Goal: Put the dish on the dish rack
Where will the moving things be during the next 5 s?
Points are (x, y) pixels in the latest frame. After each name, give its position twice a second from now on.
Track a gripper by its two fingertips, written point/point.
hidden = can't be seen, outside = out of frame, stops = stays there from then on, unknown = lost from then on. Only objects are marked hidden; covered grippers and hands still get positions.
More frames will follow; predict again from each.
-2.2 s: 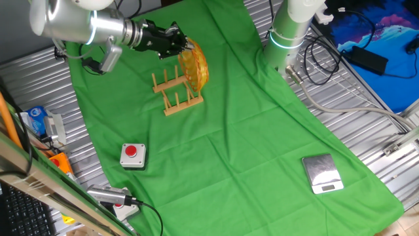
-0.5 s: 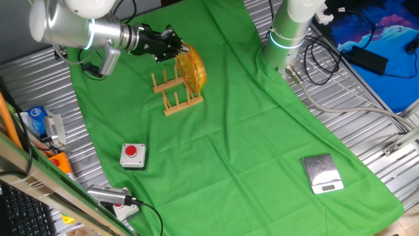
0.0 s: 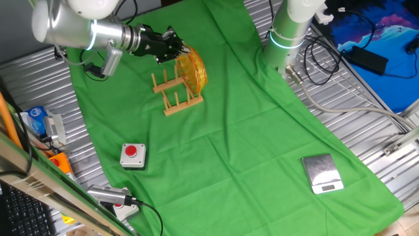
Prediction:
orange woven basket dish: (192, 69) (192, 69) (192, 69) (191, 70) (190, 71) (189, 71) (190, 69) (190, 69) (189, 69) (176, 81) (177, 82)
gripper: (188, 51)/(188, 51) (188, 52)/(188, 52) (188, 52)/(188, 52) (188, 51)/(187, 52) (190, 49)/(187, 54) (190, 46)/(184, 54) (192, 46)/(184, 53) (191, 45)/(183, 53) (191, 43)/(180, 55) (185, 41)/(173, 53) (188, 37)/(172, 52)

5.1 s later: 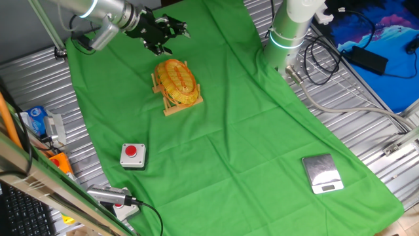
gripper: (187, 37)/(171, 52) (187, 42)/(174, 53) (184, 42)/(171, 52) (186, 43)/(171, 50) (187, 46)/(171, 49) (187, 51)/(171, 48) (185, 51)/(170, 44) (181, 38)/(167, 30) (179, 33)/(164, 28) stops

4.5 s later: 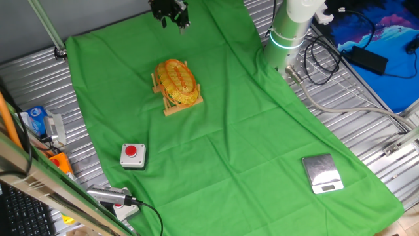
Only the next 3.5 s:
gripper: (181, 32)/(166, 27) (180, 33)/(166, 26) (180, 34)/(168, 25) (180, 34)/(168, 26) (175, 32)/(166, 28) (158, 30)/(149, 26) (154, 37)/(145, 34) (153, 41)/(144, 38)

